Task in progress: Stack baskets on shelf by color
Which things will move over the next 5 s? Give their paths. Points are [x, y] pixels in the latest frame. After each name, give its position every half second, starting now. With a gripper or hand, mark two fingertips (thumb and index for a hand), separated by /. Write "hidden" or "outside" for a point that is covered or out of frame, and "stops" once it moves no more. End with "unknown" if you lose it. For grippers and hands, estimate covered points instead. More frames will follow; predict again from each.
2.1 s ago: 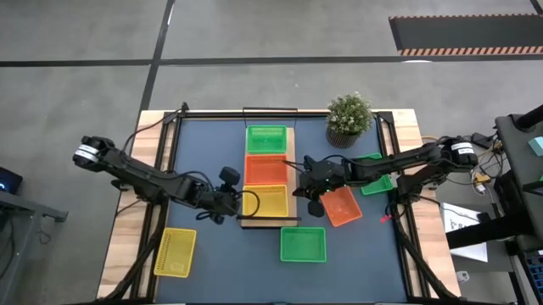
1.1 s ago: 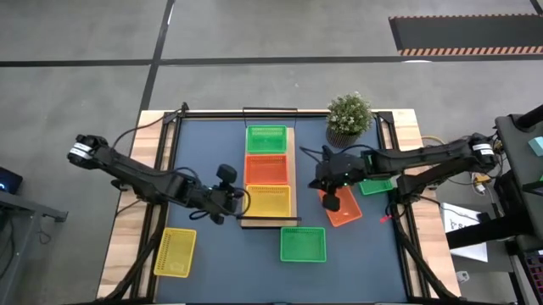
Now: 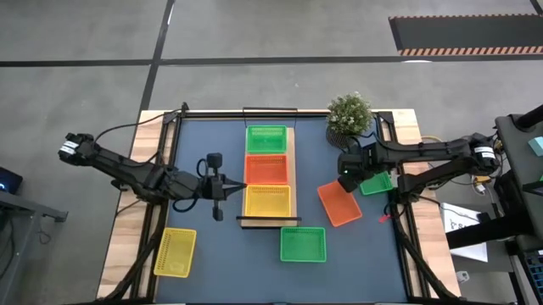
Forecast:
green plastic basket: [372, 174] [372, 174] [372, 174] [368, 173] [330, 174] [294, 154] [265, 132] [266, 127] [268, 130] [267, 133] [267, 137]
robot's left gripper: [246, 185]/[246, 185] [248, 182]/[248, 182] [248, 181]/[248, 181] [247, 181]/[247, 181] [245, 180]/[245, 180] [239, 176]/[239, 176] [230, 172]/[230, 172] [225, 169]/[225, 169] [226, 170]/[226, 170] stops
robot's right gripper: [355, 174]/[359, 171] [354, 178]/[362, 173] [352, 177]/[355, 175] [351, 177]/[351, 177] [329, 187]/[329, 187] [287, 163]/[287, 163] [269, 148]/[269, 148] [266, 141]/[266, 141] [267, 142]/[268, 139] [266, 141]/[266, 136] [260, 141]/[260, 141]

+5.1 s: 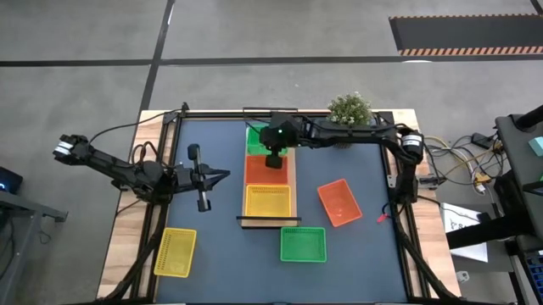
green plastic basket: [266, 138] [266, 137] [268, 131] [271, 124] [273, 119] stops
green plastic basket: [266, 141] [267, 139] [269, 132] [271, 125] [273, 119] stops
robot's left gripper: [229, 171]/[229, 171] [229, 171]/[229, 171] [229, 171]/[229, 171] [229, 171]/[229, 171] [230, 172]/[230, 172] [230, 172]/[230, 172] [231, 172]/[231, 172] [227, 155]/[227, 155] [223, 138]/[223, 138] [221, 133]/[221, 133] [219, 133]/[219, 133]
robot's right gripper: [261, 141]/[261, 141] [261, 142]/[261, 142] [262, 137]/[262, 137] [264, 131]/[264, 131] [280, 134]/[280, 134] [278, 135]/[278, 135] [277, 130]/[278, 127] [277, 130]/[278, 123] [276, 134]/[277, 128] [273, 133]/[274, 126] [273, 123]/[274, 117]

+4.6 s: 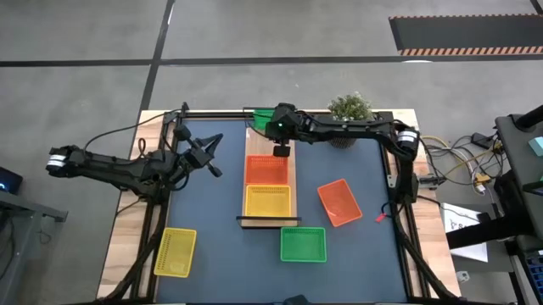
robot's left gripper: [222, 134]/[222, 134] [218, 132]/[218, 132] [217, 131]/[217, 131] [216, 129]/[216, 129] [216, 130]/[216, 130] [216, 130]/[216, 130] [217, 130]/[217, 130] [217, 130]/[217, 130] [226, 121]/[226, 121] [238, 79]/[238, 79] [251, 89]/[251, 89]
robot's right gripper: [271, 131]/[272, 125] [274, 122]/[275, 116] [273, 121]/[274, 115] [273, 121]/[274, 115] [272, 125]/[273, 115] [272, 122]/[274, 110] [273, 121]/[275, 109] [274, 125]/[276, 113] [282, 135]/[283, 124] [288, 144]/[288, 140] [291, 147]/[291, 144]

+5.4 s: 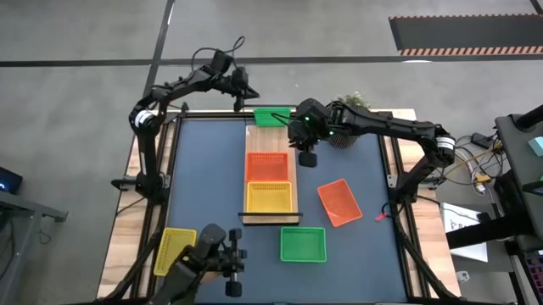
green plastic basket: [272, 117] [272, 117] [272, 118] [271, 119] [271, 118] [271, 118] [269, 119] [267, 120] [265, 119] [266, 119] [261, 122]
green plastic basket: [272, 118] [272, 118] [272, 119] [271, 120] [271, 119] [271, 119] [269, 120] [267, 121] [265, 121] [266, 121] [261, 123]
wooden shelf with black handles: [271, 171] [271, 172] [272, 174] [272, 176] [275, 175] [281, 174] [289, 173] [296, 172] [297, 172] [301, 171] [302, 172]
orange plastic basket: [268, 166] [269, 167] [270, 169] [270, 171] [273, 171] [278, 170] [286, 170] [293, 170] [294, 169] [299, 169] [300, 173]
yellow plastic basket: [270, 197] [270, 198] [271, 201] [271, 203] [278, 202] [288, 201] [299, 200] [311, 198] [313, 197] [319, 196] [321, 198]
orange plastic basket: [339, 202] [339, 202] [339, 202] [339, 202] [339, 202] [342, 201] [347, 198] [352, 195] [355, 193] [359, 188] [359, 188]
green plastic basket: [303, 244] [303, 244] [303, 244] [303, 245] [303, 246] [305, 248] [309, 249] [312, 251] [315, 251] [321, 252] [321, 253]
hand on the left: [221, 275]/[222, 262] [224, 282]/[226, 269] [225, 286]/[229, 274] [223, 289]/[229, 277] [223, 291]/[230, 279] outside outside outside outside outside outside
robot's left gripper: [259, 96]/[259, 96] [262, 105]/[262, 105] [263, 110]/[263, 110] [262, 114]/[262, 114] [262, 116]/[262, 116] [264, 118]/[264, 118] [267, 125]/[267, 125] [268, 126]/[268, 126] [268, 127]/[268, 127] [269, 127]/[269, 127] [267, 122]/[267, 122]
robot's right gripper: [290, 146]/[290, 143] [286, 143]/[286, 141] [283, 144]/[283, 142] [281, 132]/[282, 126] [274, 130]/[276, 119] [273, 125]/[275, 114] [272, 126]/[275, 115] [270, 130]/[272, 120] [269, 134]/[269, 127] [269, 136]/[269, 136] [270, 137]/[270, 137]

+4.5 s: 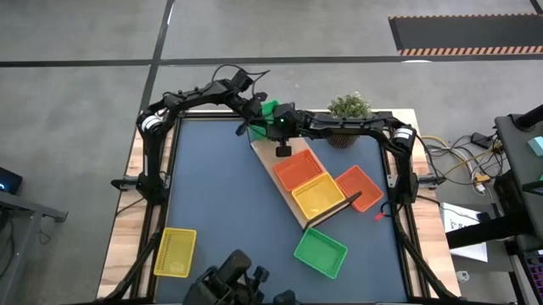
green plastic basket: [266, 119] [261, 122] [256, 125] [255, 125] [255, 125] [254, 126] [246, 121] [228, 104] [238, 113] [254, 126] [270, 139]
green plastic basket: [266, 121] [261, 123] [256, 126] [255, 126] [255, 126] [254, 127] [246, 122] [229, 105] [241, 114] [256, 127] [271, 140]
hand on the left: outside outside outside [197, 300]/[202, 283] [195, 302]/[203, 290] [195, 303]/[204, 294] [195, 303]/[204, 295] outside outside outside outside
robot's left gripper: [269, 127]/[269, 127] [267, 122]/[267, 122] [251, 113]/[251, 113] [243, 126]/[242, 129] [244, 132]/[241, 139] [242, 136]/[239, 142] [241, 140]/[240, 143] [229, 125]/[229, 125] [240, 143]/[240, 143] [268, 161]/[268, 161] [273, 162]/[272, 163]
robot's right gripper: [269, 136]/[269, 136] [270, 137]/[270, 137] [273, 138]/[273, 138] [293, 152]/[293, 152] [302, 162]/[302, 162] [303, 164]/[303, 164] [303, 164]/[303, 164] [303, 164]/[303, 164] [305, 165]/[305, 165] stops

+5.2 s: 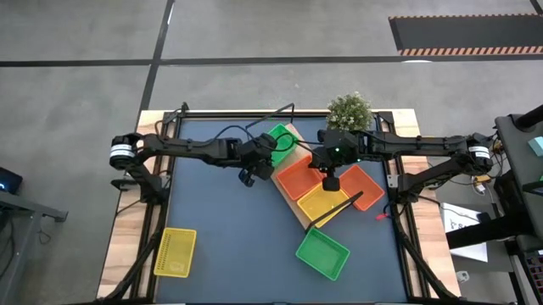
green plastic basket: [277, 144] [277, 145] [278, 143] [278, 142] [279, 138] [279, 135] stops
green plastic basket: [277, 145] [277, 145] [278, 144] [278, 143] [279, 139] [279, 136] stops
robot's left gripper: [273, 160]/[271, 164] [256, 143]/[254, 148] [246, 119]/[246, 120] [241, 130]/[241, 130] [249, 113]/[249, 113] [247, 123]/[247, 123] [258, 143]/[258, 143] [264, 146]/[264, 146] [263, 141]/[263, 141] [261, 138]/[261, 138] [269, 170]/[269, 170]
robot's right gripper: [308, 167]/[308, 167] [310, 168]/[310, 168] [309, 167]/[309, 167] [309, 167]/[309, 167] [309, 167]/[309, 167] [309, 159]/[309, 159] [299, 123]/[299, 123] [299, 123]/[299, 123] [304, 127]/[304, 127] [311, 127]/[311, 127] [322, 147]/[322, 147]

